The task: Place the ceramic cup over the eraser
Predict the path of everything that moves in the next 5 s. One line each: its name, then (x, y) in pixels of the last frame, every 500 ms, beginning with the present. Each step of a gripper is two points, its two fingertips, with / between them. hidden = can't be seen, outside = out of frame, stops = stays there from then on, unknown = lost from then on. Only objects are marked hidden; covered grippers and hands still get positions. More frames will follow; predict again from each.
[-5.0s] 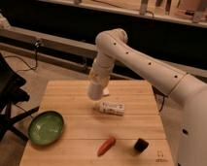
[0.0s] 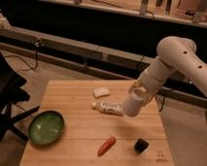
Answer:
white ceramic cup: (134, 102) (135, 105) (136, 107) (137, 109) (138, 112) (139, 114) (140, 116) (141, 119) (142, 121) (143, 123) (144, 126)
robot's right gripper: (138, 101)/(136, 100) (141, 104)/(140, 102) (144, 107)/(142, 105) (148, 109)/(146, 107) (148, 111)/(147, 109) (150, 114)/(149, 112) (150, 116)/(149, 115) (149, 119)/(148, 117) (149, 121)/(148, 119) (148, 122)/(147, 121) (148, 122)/(147, 121)

